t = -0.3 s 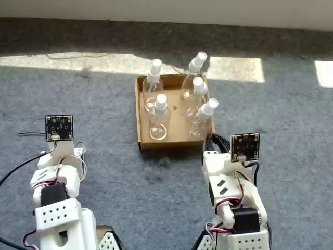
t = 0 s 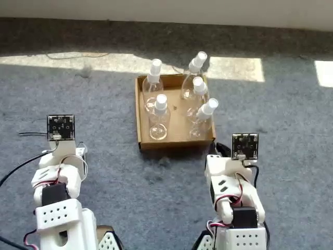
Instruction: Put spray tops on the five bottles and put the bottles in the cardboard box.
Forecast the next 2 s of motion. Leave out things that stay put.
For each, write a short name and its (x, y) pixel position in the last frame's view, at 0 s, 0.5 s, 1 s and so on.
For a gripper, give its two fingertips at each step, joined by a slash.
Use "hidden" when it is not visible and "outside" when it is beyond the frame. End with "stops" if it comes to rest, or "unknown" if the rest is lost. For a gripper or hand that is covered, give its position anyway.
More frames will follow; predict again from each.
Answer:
left gripper: (70, 149)/(75, 149) (73, 147)/(78, 147) (81, 176)/(86, 176) stops
right gripper: (213, 142)/(216, 143) (213, 142)/(217, 143) (217, 174)/(221, 174) stops

